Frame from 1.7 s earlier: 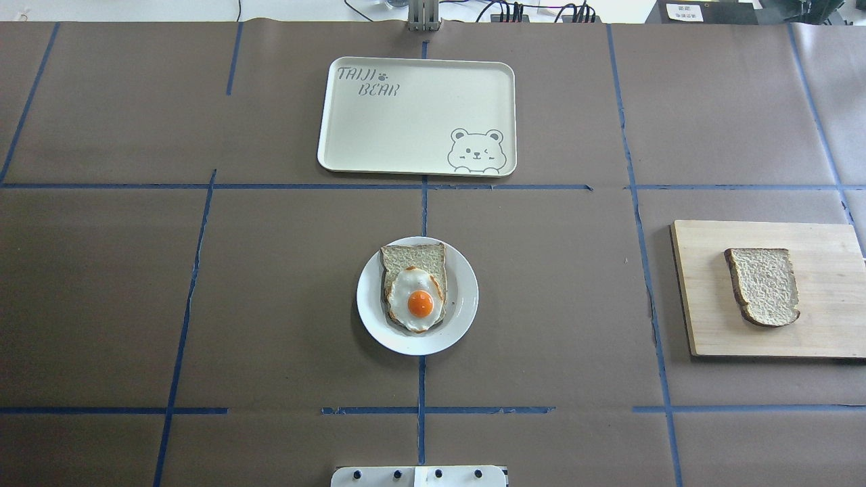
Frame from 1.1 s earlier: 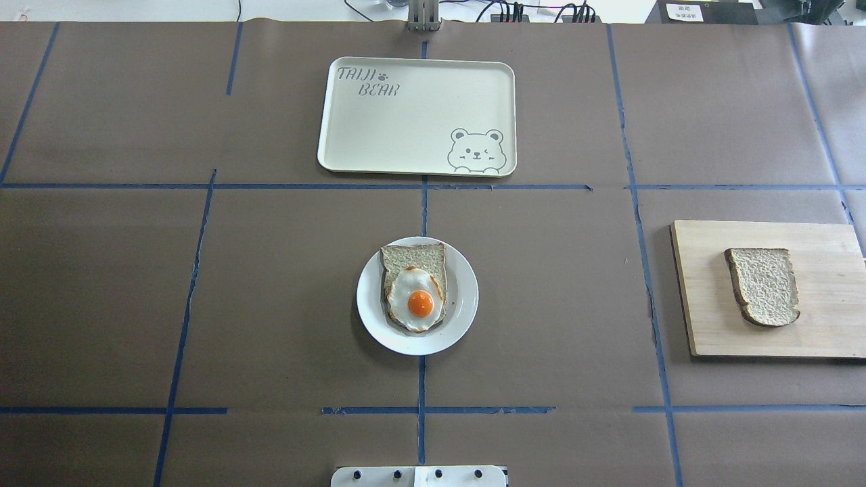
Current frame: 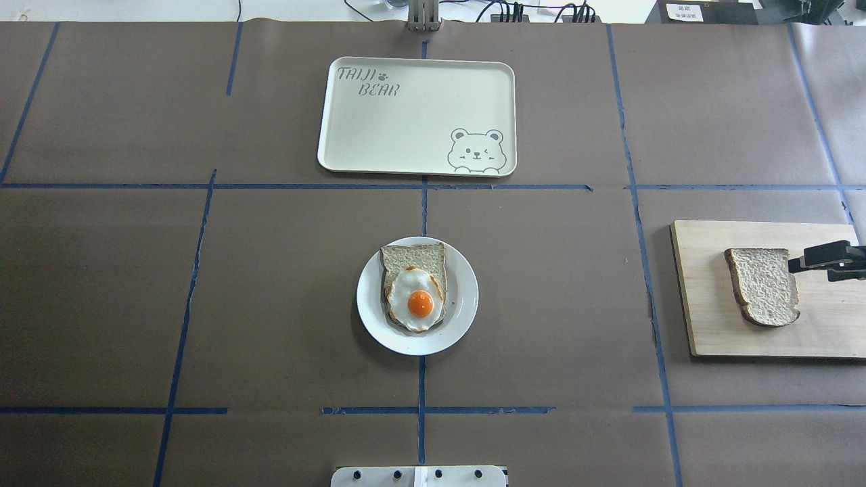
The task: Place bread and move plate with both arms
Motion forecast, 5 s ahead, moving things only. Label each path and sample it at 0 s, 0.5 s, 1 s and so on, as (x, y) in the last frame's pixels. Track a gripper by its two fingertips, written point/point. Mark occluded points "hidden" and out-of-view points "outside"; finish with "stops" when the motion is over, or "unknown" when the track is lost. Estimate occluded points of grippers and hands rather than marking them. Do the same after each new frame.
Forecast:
plain bread slice: (763, 285) (763, 285) (760, 285) (755, 284) (752, 284) (746, 281) (726, 266) (665, 234) (568, 204) (441, 248) (399, 280)
robot's right gripper: (791, 266)/(830, 274) (779, 290)/(812, 295) (771, 298)/(801, 302) (772, 299)/(796, 301) (783, 299)/(784, 299) (778, 299)/(779, 299) (768, 275)/(769, 275) (720, 231)/(721, 231) (600, 208)/(600, 208) (460, 258)/(461, 258) (423, 289)/(424, 289)

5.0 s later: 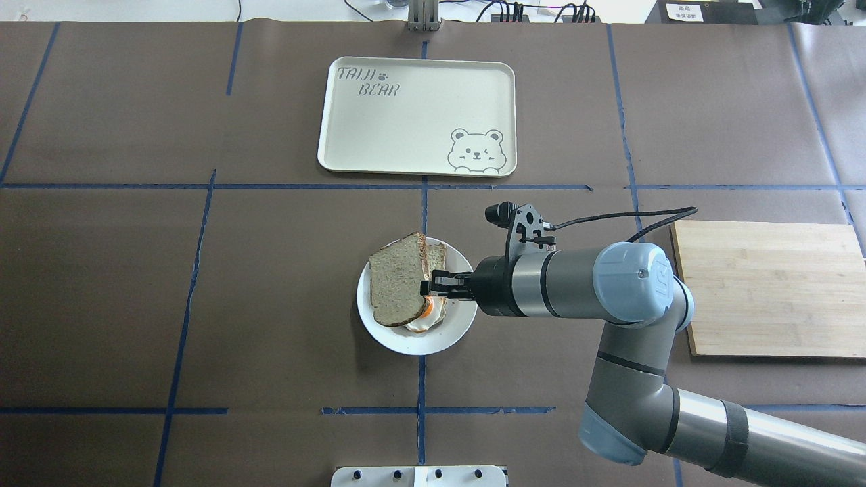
plain bread slice: (399, 280) (411, 278) (420, 276) stops
robot's left gripper: outside outside outside outside outside outside outside (0, 190)/(42, 191) (151, 246)/(187, 239) (288, 296)/(323, 284) (349, 329)/(382, 310)
robot's right gripper: (423, 289)/(424, 289) (439, 284)/(440, 284) (450, 283)/(459, 284) (471, 249)/(516, 257) (601, 172)/(648, 173) (774, 154)/(820, 142) outside outside stops

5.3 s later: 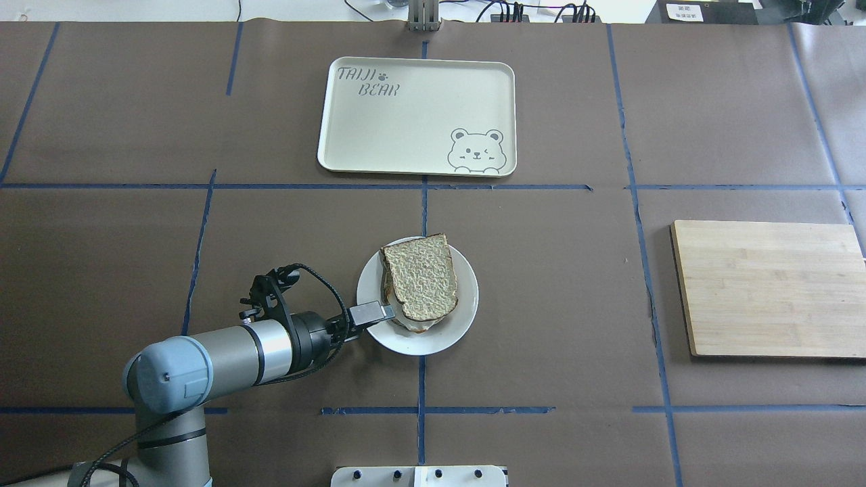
plain bread slice: (421, 277) (421, 277) (421, 277) (421, 277) (428, 273) (438, 265) (432, 209) (418, 129) (414, 85) stops
white round plate: (417, 296) (417, 296) (417, 296) (417, 296) (422, 293) (429, 285) (424, 233) (414, 153) (412, 107) stops
bread slice with fried egg: (414, 287) (414, 287) (414, 287) (414, 287) (420, 284) (427, 275) (419, 222) (406, 144) (403, 101) (408, 103) (410, 104)
robot's left gripper: (358, 329)/(391, 310) (364, 327)/(392, 310) (365, 321)/(389, 304) (368, 318)/(389, 303) (382, 310)/(385, 308) (389, 301)/(390, 299) (382, 253)/(383, 252) (380, 164)/(380, 162) (387, 130)/(388, 128) (393, 132)/(397, 121) (371, 161)/(394, 128)

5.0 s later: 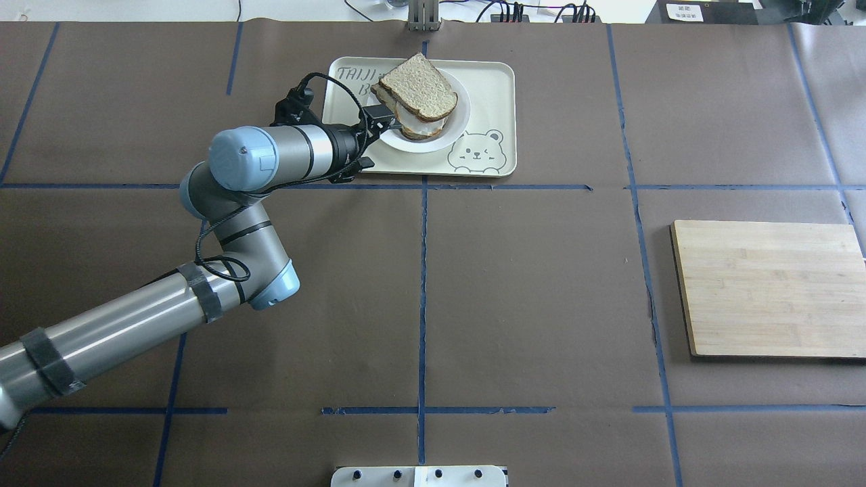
robot's left gripper: (371, 161)/(394, 128) (317, 189)/(358, 163) (202, 205)/(258, 209) (21, 204)/(83, 226) outside outside outside outside outside stops

